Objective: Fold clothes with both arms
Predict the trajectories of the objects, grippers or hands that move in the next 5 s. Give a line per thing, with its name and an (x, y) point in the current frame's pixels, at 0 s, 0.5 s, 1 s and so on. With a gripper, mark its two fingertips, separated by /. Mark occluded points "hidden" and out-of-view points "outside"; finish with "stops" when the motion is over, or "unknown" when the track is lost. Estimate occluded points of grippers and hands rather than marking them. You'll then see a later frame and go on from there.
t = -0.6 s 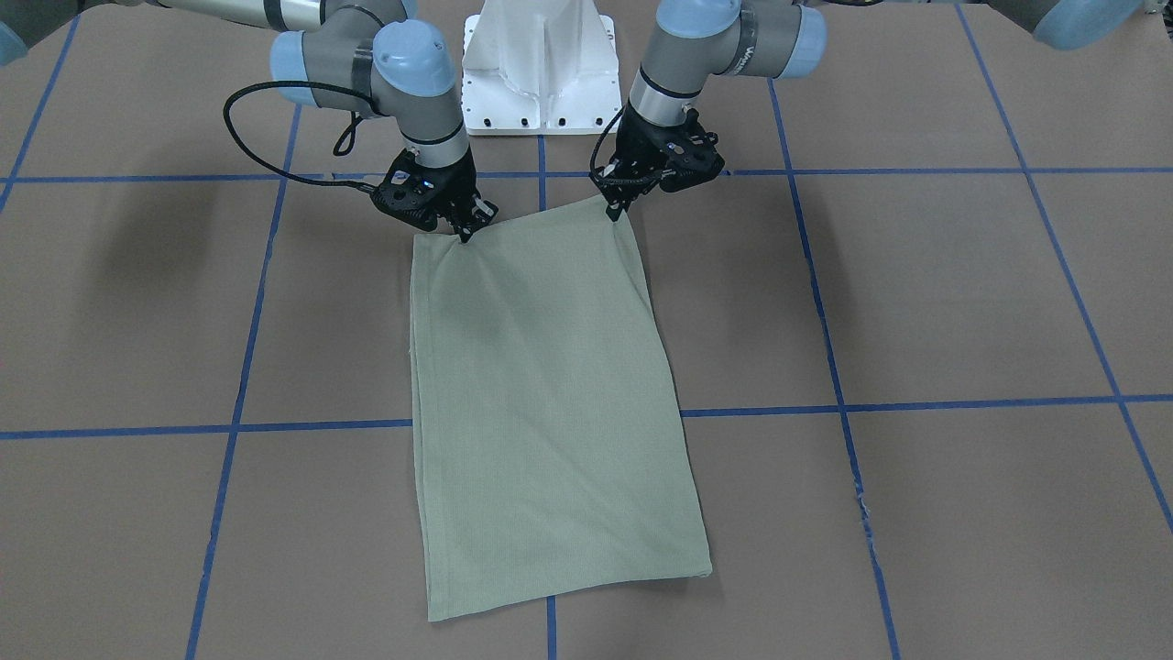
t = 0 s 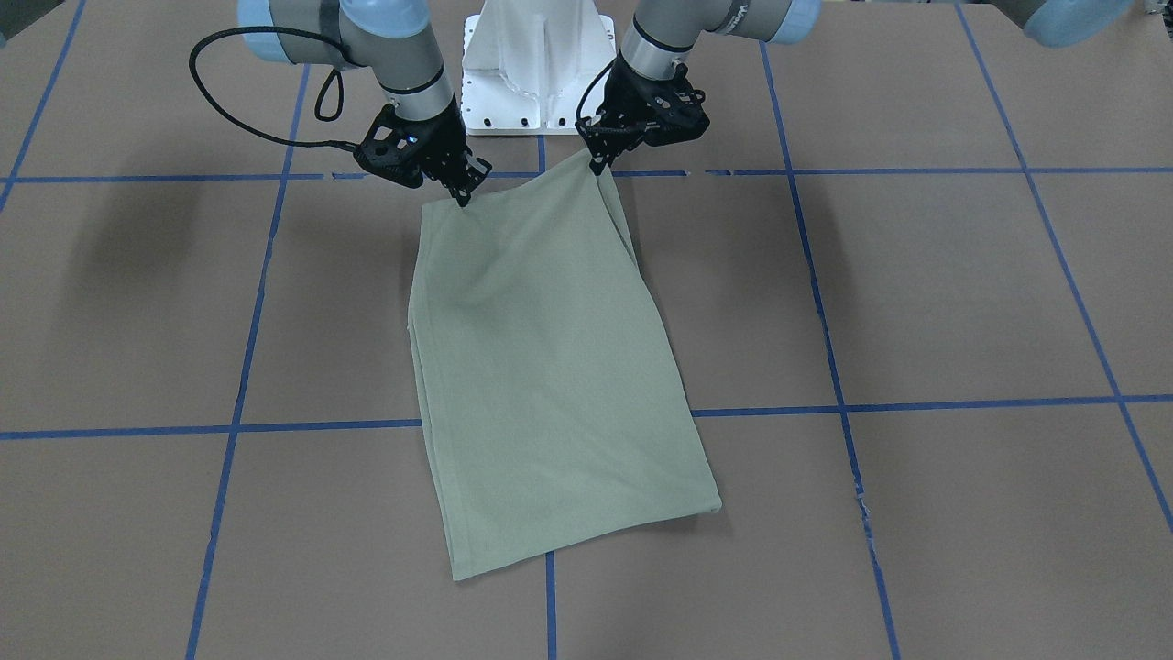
robot's left gripper: (597, 154)/(594, 154) (601, 112)/(597, 112) (633, 177)/(630, 178) (650, 263)/(647, 265) (662, 327)/(659, 329) (741, 402)/(711, 426) (833, 421)/(777, 456) (890, 408)/(826, 434) (892, 405)/(828, 431) (884, 399)/(820, 423) (872, 392)/(809, 416)
robot's right gripper: (465, 199)/(464, 199) (468, 153)/(466, 153) (480, 196)/(479, 195) (513, 296)/(512, 296) (530, 382)/(528, 382) (539, 430)/(514, 416) (572, 431)/(511, 404) (622, 357)/(555, 349) (604, 368)/(538, 371) (579, 398)/(514, 401) (534, 451)/(465, 453)

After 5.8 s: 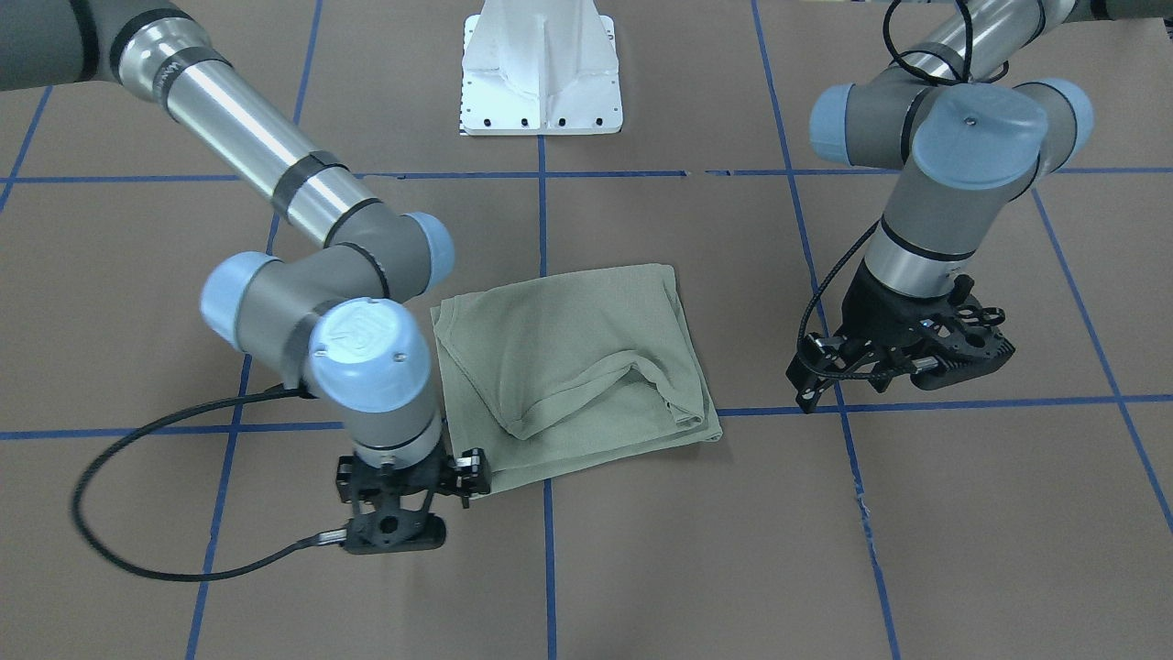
robot's left gripper: (913, 383)/(841, 393) (1143, 377)/(1051, 366) outside outside outside outside stops
robot's right gripper: (415, 500)/(333, 509) (112, 476)/(13, 499) outside outside outside outside outside outside stops

